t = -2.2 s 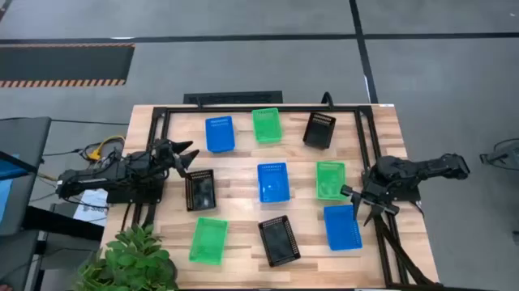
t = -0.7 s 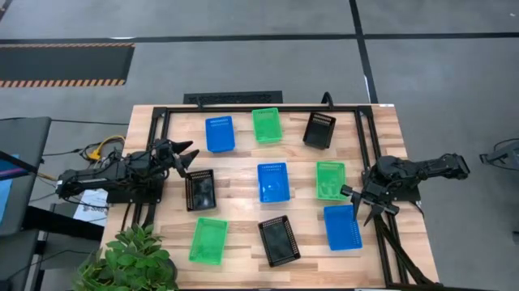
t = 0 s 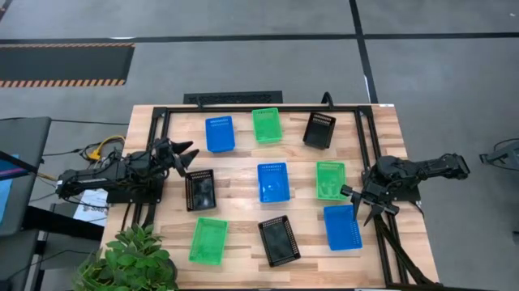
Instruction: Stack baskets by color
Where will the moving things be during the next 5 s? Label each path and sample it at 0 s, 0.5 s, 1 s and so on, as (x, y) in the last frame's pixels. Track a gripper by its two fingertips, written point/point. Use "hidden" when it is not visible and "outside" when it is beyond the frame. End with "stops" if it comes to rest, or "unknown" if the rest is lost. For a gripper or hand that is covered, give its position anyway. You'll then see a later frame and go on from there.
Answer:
robot's left gripper: (194, 143)/(199, 151) (192, 143)/(196, 145) (191, 141)/(195, 143) (191, 141)/(194, 141) (187, 133)/(186, 132) (188, 134)/(187, 133) (188, 136)/(189, 135) (189, 137)/(190, 135) (182, 128)/(176, 126) stops
robot's right gripper: (365, 226)/(354, 221) (365, 226)/(354, 221) (363, 224)/(352, 218) (372, 214)/(362, 206) (392, 200)/(387, 189) (384, 202)/(376, 191) (359, 206)/(349, 198) (353, 206)/(344, 198) (362, 182)/(353, 173) (366, 170)/(358, 162) (361, 152)/(353, 145)

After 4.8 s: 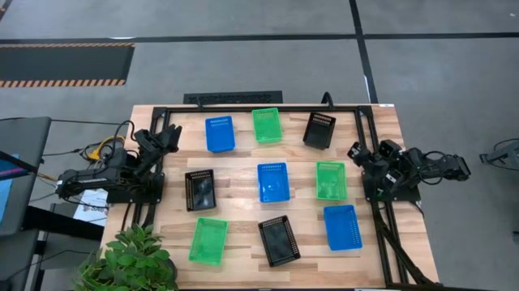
blue plastic basket: (273, 182) (273, 182) (273, 182) (273, 182) (274, 182) (276, 183) (271, 180) (242, 153) (214, 126) (221, 126) (223, 132)
robot's left gripper: (181, 127)/(175, 125) (185, 123)/(178, 123) (204, 134)/(207, 135) (195, 143)/(203, 144) (188, 144)/(198, 145) (185, 142)/(195, 144) (182, 144)/(192, 146) (177, 140)/(189, 143) (175, 138)/(186, 141) stops
robot's right gripper: (363, 163)/(354, 156) (363, 136)/(358, 130) (334, 141)/(339, 138) (298, 164)/(307, 158) (283, 177)/(292, 171) (282, 181)/(288, 178) (279, 171)/(279, 171) (245, 131)/(245, 130) (223, 121)/(224, 121) (229, 121)/(230, 121) (229, 121)/(234, 120)

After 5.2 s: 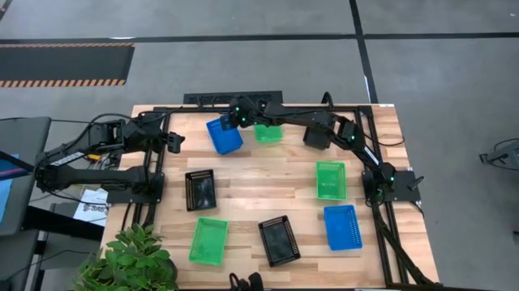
robot's left gripper: (174, 135)/(185, 138) (175, 136)/(186, 139) (185, 132)/(194, 136) (193, 139)/(201, 143) (199, 141)/(207, 146) stops
robot's right gripper: (228, 120)/(235, 119) (243, 106)/(250, 103) (304, 123)/(313, 117) (334, 172)/(344, 168) (347, 212)/(358, 208) (346, 234)/(357, 230) (332, 233)/(344, 229) (326, 234)/(336, 228) (323, 232)/(333, 226) (327, 228)/(328, 228) (326, 231)/(326, 231)

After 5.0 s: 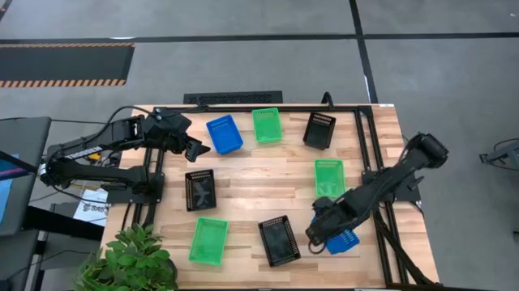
blue plastic basket: (225, 134) (225, 134) (225, 134) (228, 134) (234, 135) (239, 135) stops
blue plastic basket: (225, 136) (225, 136) (225, 136) (228, 136) (234, 136) (239, 136) stops
blue plastic basket: (335, 231) (299, 173) (247, 143) (231, 131) (234, 131) (238, 132) stops
robot's left gripper: (203, 143)/(210, 148) (197, 140)/(204, 145) (190, 132)/(197, 136) (190, 130)/(197, 134) (189, 129)/(197, 133) (189, 128)/(197, 132) (188, 128)/(197, 132) (188, 128)/(196, 132) (188, 128)/(196, 132) (188, 129)/(197, 133) (192, 131)/(199, 134)
robot's right gripper: (326, 231)/(326, 231) (294, 171)/(294, 171) (241, 145)/(241, 145) (222, 130)/(222, 130) (227, 135)/(228, 133) (232, 136)/(237, 131) (237, 137)/(242, 131) (240, 144)/(244, 138) (240, 141)/(240, 140) (265, 141)/(269, 135) (311, 151)/(322, 144)

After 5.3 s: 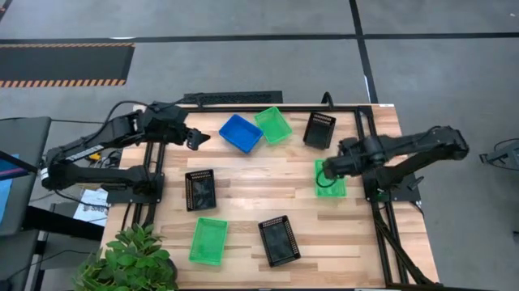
green plastic basket: (330, 178) (328, 179) (327, 179) (313, 164) (292, 137) (275, 116) (273, 116) (272, 116) (272, 117) stops
robot's left gripper: (202, 132)/(210, 136) (213, 135)/(221, 139) (212, 135)/(220, 139) (214, 139)/(221, 143) (215, 137)/(222, 142) (216, 133)/(224, 135) stops
robot's right gripper: (339, 169)/(351, 166) (338, 182)/(349, 182) (341, 183)/(343, 183) (318, 171)/(319, 171) (298, 122)/(299, 122) (283, 111)/(283, 111) (280, 115)/(281, 114) (282, 115)/(283, 115) (281, 117)/(283, 116) (281, 117)/(285, 115) (285, 120)/(288, 118)

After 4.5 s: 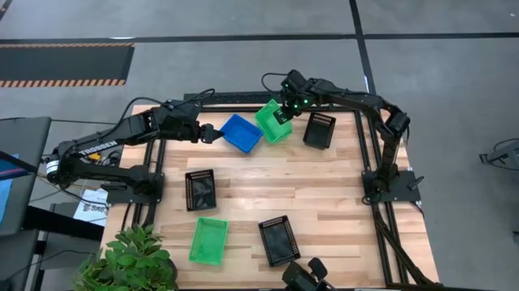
robot's left gripper: (215, 132)/(223, 133) (215, 132)/(223, 133) (215, 132)/(223, 133) (215, 131)/(223, 133) (215, 131)/(223, 132) (215, 131)/(223, 132) (215, 131)/(223, 132) (213, 146)/(221, 148) (186, 172)/(198, 175) (190, 195)/(203, 194) (207, 191)/(217, 189)
robot's right gripper: (281, 117)/(285, 115) (285, 120)/(288, 118) (283, 118)/(284, 117) (283, 118)/(283, 118) (283, 120)/(283, 120) (282, 125)/(283, 125) (282, 122)/(285, 120) (290, 110)/(296, 107) (297, 138)/(304, 133) (300, 150)/(306, 145) (299, 151)/(305, 147)

